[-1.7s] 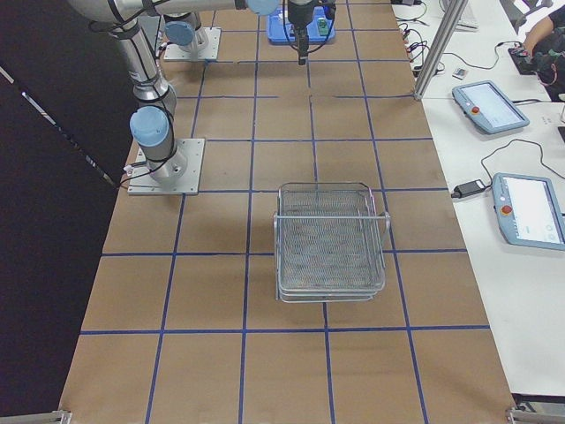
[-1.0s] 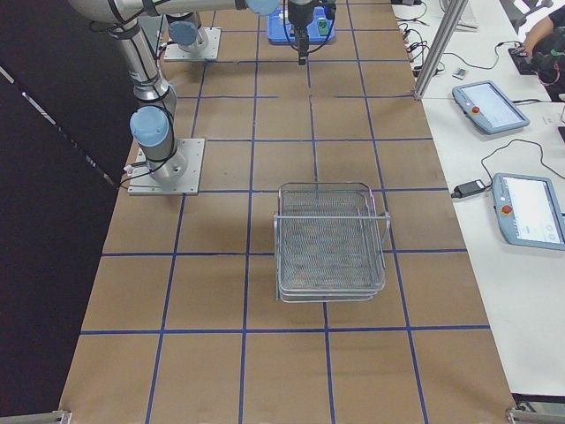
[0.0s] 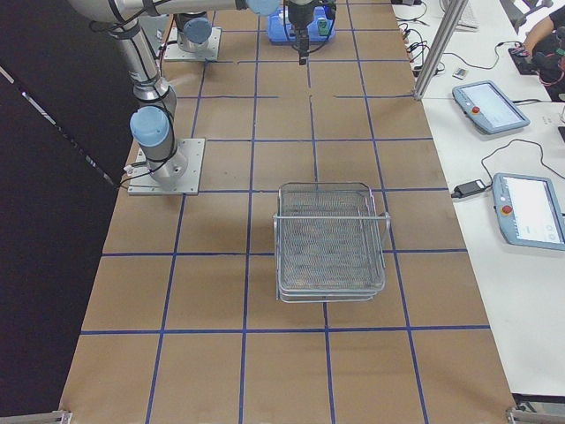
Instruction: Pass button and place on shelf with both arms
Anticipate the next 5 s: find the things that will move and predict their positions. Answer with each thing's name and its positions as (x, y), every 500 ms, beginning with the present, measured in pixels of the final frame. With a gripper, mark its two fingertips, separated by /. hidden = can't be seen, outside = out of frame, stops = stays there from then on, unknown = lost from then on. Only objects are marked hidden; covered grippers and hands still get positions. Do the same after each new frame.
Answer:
black robot gripper: (303, 64)/(303, 58) (303, 64)/(303, 57) (302, 63)/(302, 57) (302, 62)/(302, 56) (299, 58)/(299, 52) (297, 55)/(297, 49) (295, 55)/(295, 49) (294, 56)/(294, 49) (305, 65)/(305, 59) stops

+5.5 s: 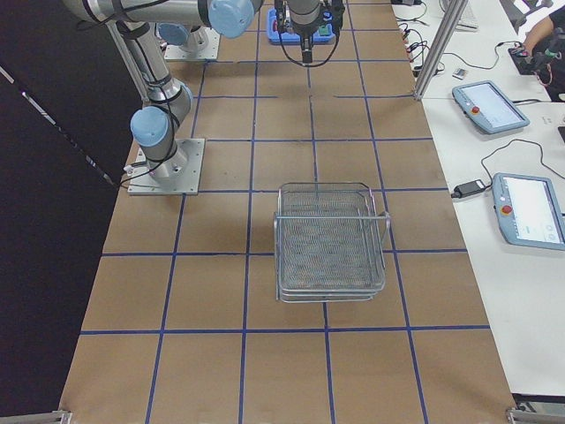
black robot gripper: (306, 63)/(306, 56) (302, 51)/(302, 42) (298, 39)/(297, 29) (300, 32)/(298, 22) (304, 26)/(300, 17) (304, 23)/(300, 14) (303, 21)/(299, 13) (301, 19)/(298, 11) stops

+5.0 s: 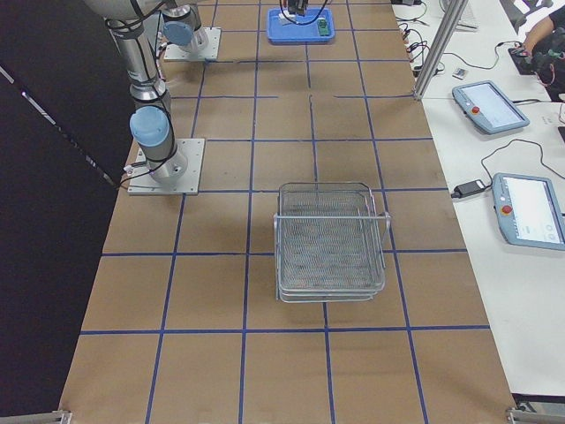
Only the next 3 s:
red push button: (294, 9) (297, 22) (300, 39) (303, 104) (306, 168) (312, 188) (319, 200)
black robot gripper: (300, 14)/(298, 10) (304, 29)/(302, 23) (308, 47)/(306, 41) (312, 110)/(311, 104) (316, 174)/(315, 168) (321, 192)/(321, 186) (327, 204)/(327, 198)

